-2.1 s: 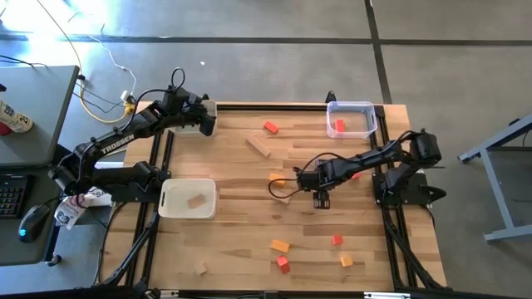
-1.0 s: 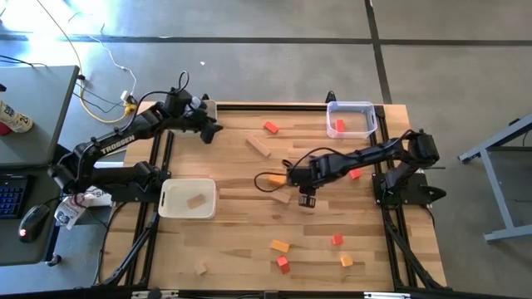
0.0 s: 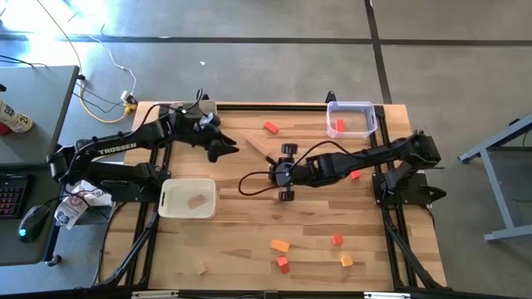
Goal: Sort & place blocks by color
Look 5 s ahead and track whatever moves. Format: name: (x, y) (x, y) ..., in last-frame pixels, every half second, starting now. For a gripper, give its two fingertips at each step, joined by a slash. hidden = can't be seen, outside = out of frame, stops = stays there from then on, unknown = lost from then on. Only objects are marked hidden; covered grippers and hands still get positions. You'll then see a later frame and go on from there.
small wooden cube: hidden (251, 163) (249, 158) (244, 157) (241, 155) (240, 157) (240, 158) (238, 161) (227, 164) hidden hidden
robot's left gripper: (237, 144)/(239, 150) (244, 146)/(243, 152) (246, 150)/(243, 157) (247, 152)/(243, 159) (246, 154)/(240, 162) (244, 156)/(240, 161) (244, 157)/(241, 161) (242, 164)/(240, 167) (231, 162)/(231, 167) (210, 171)/(211, 176) (197, 183)/(200, 188)
robot's right gripper: (272, 172)/(272, 167) (252, 166)/(253, 160) (249, 161)/(250, 155) (243, 161)/(244, 155) (240, 157)/(241, 151) (240, 159)/(240, 153) (241, 164)/(241, 152) (251, 160)/(254, 146) (260, 154)/(263, 141) (263, 133)/(269, 121) (263, 118)/(269, 108)

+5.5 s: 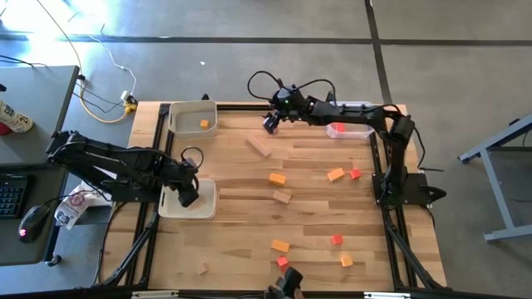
red rectangular block: hidden (271, 127) (271, 127) (271, 127) (271, 127) (272, 128) (282, 122) hidden hidden hidden hidden
robot's left gripper: (191, 188)/(194, 192) (189, 191)/(192, 195) (187, 189)/(190, 194) (187, 188)/(191, 195) (186, 187)/(192, 196) (187, 187)/(192, 196) (188, 184)/(194, 193) (206, 178)/(211, 188) (224, 161)/(228, 172) (228, 146)/(232, 156) (231, 134)/(235, 144)
robot's right gripper: (262, 116)/(268, 108) (265, 121)/(271, 114) (267, 130)/(273, 122) (270, 132)/(275, 124) (270, 135)/(275, 126) (276, 133)/(278, 130) (285, 127)/(288, 123) (301, 128)/(304, 124) (322, 127)/(325, 123) (342, 119)/(346, 116) (344, 118)/(348, 115)

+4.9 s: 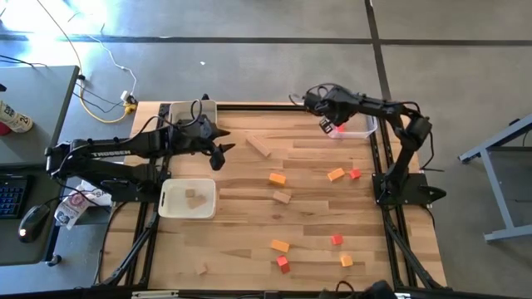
robot's left gripper: (231, 134)/(235, 144) (228, 138)/(233, 148) (221, 167)/(224, 176) (216, 196)/(215, 207) (209, 216)/(208, 227) (208, 234)/(205, 244) (201, 235)/(199, 248) (198, 244)/(200, 257) (195, 250)/(197, 263) (197, 258)/(201, 270) (198, 262)/(202, 274)
robot's right gripper: (346, 117)/(350, 114) (339, 121)/(344, 118) (338, 121)/(346, 116) (335, 121)/(344, 115) (327, 116)/(337, 110) (325, 117)/(335, 111) (325, 117)/(335, 111) (325, 117)/(335, 111) (325, 118)/(334, 112) (321, 122)/(330, 116) (319, 125)/(328, 118)

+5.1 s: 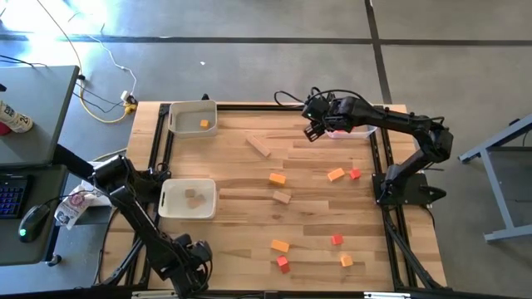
robot's left gripper: (197, 262)/(202, 274) (199, 260)/(203, 272) (200, 263)/(202, 269) (203, 245)/(205, 252) (201, 209)/(204, 215) (194, 186)/(197, 191) (189, 188)/(192, 193) (184, 191)/(187, 196) (185, 189)/(188, 197) (183, 190)/(187, 200) (189, 192)/(192, 203)
robot's right gripper: (319, 124)/(328, 118) (319, 124)/(328, 118) (316, 128)/(325, 121) (314, 140)/(322, 131) (314, 156)/(319, 147) (311, 163)/(317, 153) (297, 161)/(302, 151) (289, 163)/(293, 153) (286, 177)/(289, 167) (280, 182)/(282, 172) (278, 184)/(281, 174)

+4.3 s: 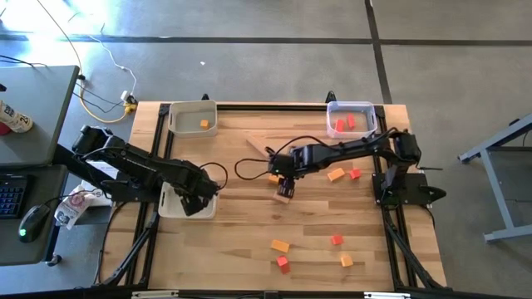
orange rectangular block: (277, 179) (277, 179) (277, 179) (275, 176) (273, 174) (270, 172) (262, 168) (255, 165) (254, 164) (248, 161) hidden
robot's left gripper: (184, 188)/(188, 198) (186, 191)/(189, 202) (197, 185)/(199, 196) (210, 158)/(213, 169) (227, 153)/(229, 164) (245, 157)/(244, 168) (253, 159)/(252, 171) (254, 158)/(253, 170) (255, 161)/(255, 169) (251, 161)/(251, 167) (231, 143)/(232, 149)
robot's right gripper: (282, 181)/(284, 171) (279, 184)/(281, 174) (279, 185)/(281, 175) (278, 185)/(279, 180) (275, 181)/(277, 176) (274, 176)/(275, 171) (267, 173)/(267, 167) (260, 171)/(261, 165) (258, 170)/(258, 164) (261, 171)/(262, 163) (270, 174)/(272, 166)

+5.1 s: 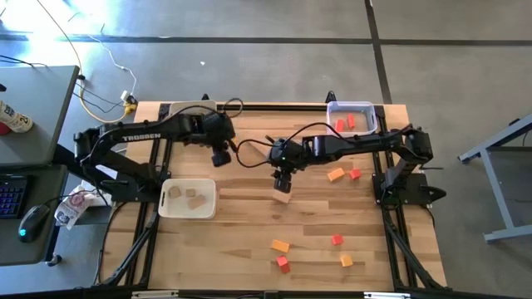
robot's left gripper: (225, 138)/(227, 144) (206, 116)/(209, 120) (195, 110)/(199, 114) (197, 115)/(201, 119) (193, 113)/(199, 118) (189, 115)/(198, 123) (189, 112)/(198, 120) stops
robot's right gripper: (272, 176)/(274, 167) (273, 184)/(274, 176) (272, 193)/(273, 184) (287, 204)/(290, 192) (311, 216)/(313, 204) (333, 214)/(337, 203) (346, 213)/(350, 201) (361, 211)/(367, 201) (338, 233)/(340, 221) (339, 241)/(338, 228) (338, 246)/(337, 233)

